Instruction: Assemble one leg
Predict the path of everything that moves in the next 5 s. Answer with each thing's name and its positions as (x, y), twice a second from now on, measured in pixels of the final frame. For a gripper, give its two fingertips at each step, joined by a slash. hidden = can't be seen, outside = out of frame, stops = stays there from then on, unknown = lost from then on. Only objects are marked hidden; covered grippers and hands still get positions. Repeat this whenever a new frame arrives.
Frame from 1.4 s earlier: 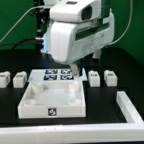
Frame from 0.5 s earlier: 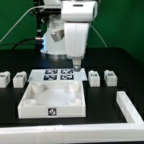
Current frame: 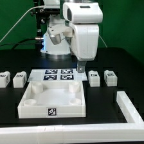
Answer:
white square tabletop: (54, 97) (55, 97) (55, 97) (56, 97) (56, 97) (75, 105) (90, 110) stops
robot gripper: (81, 72)/(76, 62) (72, 78)/(69, 70) (63, 83)/(61, 78) (54, 88)/(54, 86) (54, 88)/(54, 86) (72, 93)/(71, 90) (88, 98)/(88, 95) (87, 104)/(87, 90) (87, 105)/(87, 90) (86, 96)/(86, 81) (98, 83)/(110, 71)

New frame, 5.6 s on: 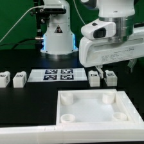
white table leg with tags: (111, 78) (111, 78) (111, 78) (111, 78) (111, 78) (111, 78) hidden hidden hidden (109, 65) (104, 48)
robot gripper: (104, 78)/(129, 73) (103, 76)/(128, 72) (103, 75)/(127, 72) (102, 76)/(126, 73) (101, 77)/(125, 75) (100, 77)/(123, 75) (100, 82)/(123, 81) (106, 81)/(117, 81) (105, 74)/(116, 73) (104, 66)/(116, 65) (100, 42)/(112, 41)

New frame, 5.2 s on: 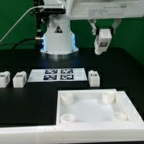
white table leg with tags: (103, 41) (110, 48) (120, 57) (124, 65) (123, 70) (123, 77) (120, 88) (119, 96) (120, 99) (121, 101) (120, 101)
robot gripper: (99, 33)/(111, 32) (103, 37)/(117, 34) (112, 45)/(126, 40) (116, 52)/(130, 47) (114, 57)/(130, 52) (115, 65)/(130, 59) (111, 76)/(126, 71) (110, 84)/(125, 79) (112, 87)/(126, 81) (112, 90)/(127, 84) (104, 92)/(133, 87)

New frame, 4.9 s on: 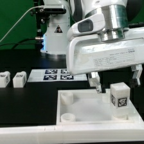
robot gripper: (104, 92)/(133, 87) (103, 91)/(133, 85) (101, 82)/(132, 76) (102, 91)/(134, 83) (108, 94)/(132, 90) (113, 97)/(129, 96) (113, 92)/(126, 99) (118, 92)/(125, 100) (108, 92)/(135, 100) (102, 97)/(136, 97) (109, 96)/(126, 99)

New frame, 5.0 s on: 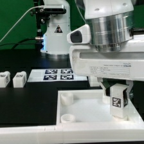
white table leg with tags: (119, 103) (120, 103) (121, 104) (120, 104) (120, 104) (121, 104) (121, 104) (120, 105) stops
robot gripper: (109, 96)/(126, 99) (113, 95)/(120, 104) (114, 95)/(123, 107) (106, 96)/(132, 106) (104, 99)/(134, 103) (112, 98)/(129, 105) (118, 98)/(123, 109) (114, 96)/(129, 111) (106, 98)/(137, 108) (110, 99)/(129, 104) (115, 98)/(124, 107)

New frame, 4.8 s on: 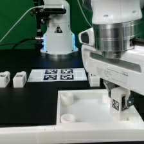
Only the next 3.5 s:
robot gripper: (112, 98)/(126, 106) (118, 98)/(122, 108) (118, 95)/(121, 112) (109, 95)/(130, 107) (106, 96)/(134, 104) (109, 98)/(128, 103) (112, 96)/(120, 105) (117, 95)/(113, 104)

